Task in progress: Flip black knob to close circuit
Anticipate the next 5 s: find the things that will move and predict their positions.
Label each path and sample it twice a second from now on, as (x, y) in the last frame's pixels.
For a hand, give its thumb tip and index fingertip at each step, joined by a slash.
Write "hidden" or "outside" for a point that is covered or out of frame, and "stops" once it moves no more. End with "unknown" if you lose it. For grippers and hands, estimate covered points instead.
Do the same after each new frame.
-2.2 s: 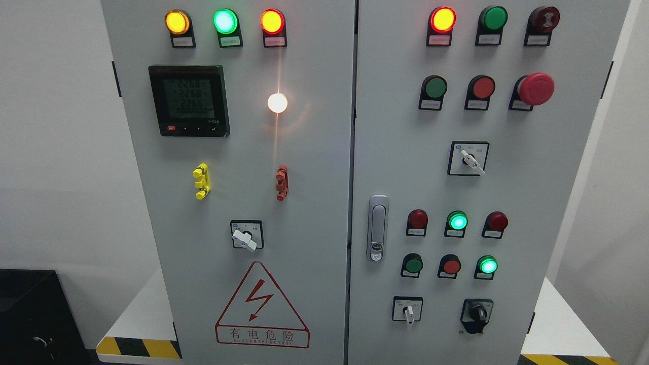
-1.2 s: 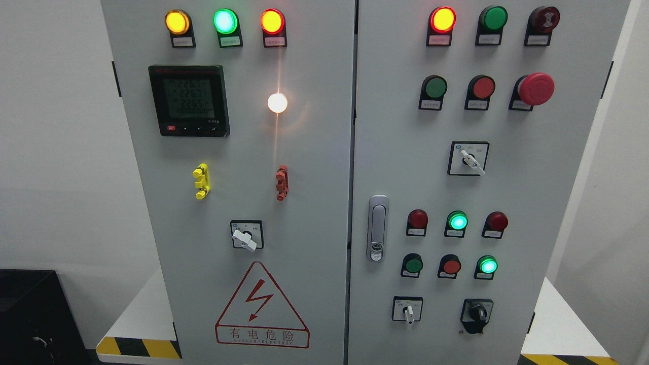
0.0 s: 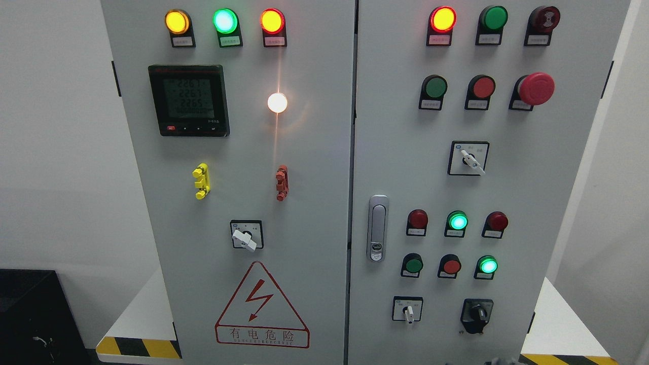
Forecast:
right robot hand: outside outside outside (459, 332)/(499, 334) (464, 328)/(504, 330) (467, 325)/(507, 328) (467, 325)/(507, 327) (467, 325)/(507, 327) (470, 325)/(509, 328) (475, 326)/(515, 329) (478, 328)/(518, 329)

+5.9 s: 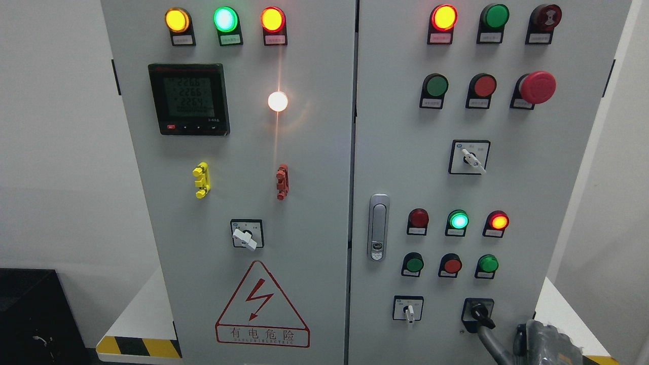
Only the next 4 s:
right robot hand: (482, 330)/(521, 326) (482, 329)/(521, 326) (478, 326)/(518, 326) (470, 324)/(510, 327) (471, 326)/(510, 328) (460, 331)/(491, 343) (461, 340)/(482, 344) (465, 349)/(478, 340) (467, 360)/(477, 355)

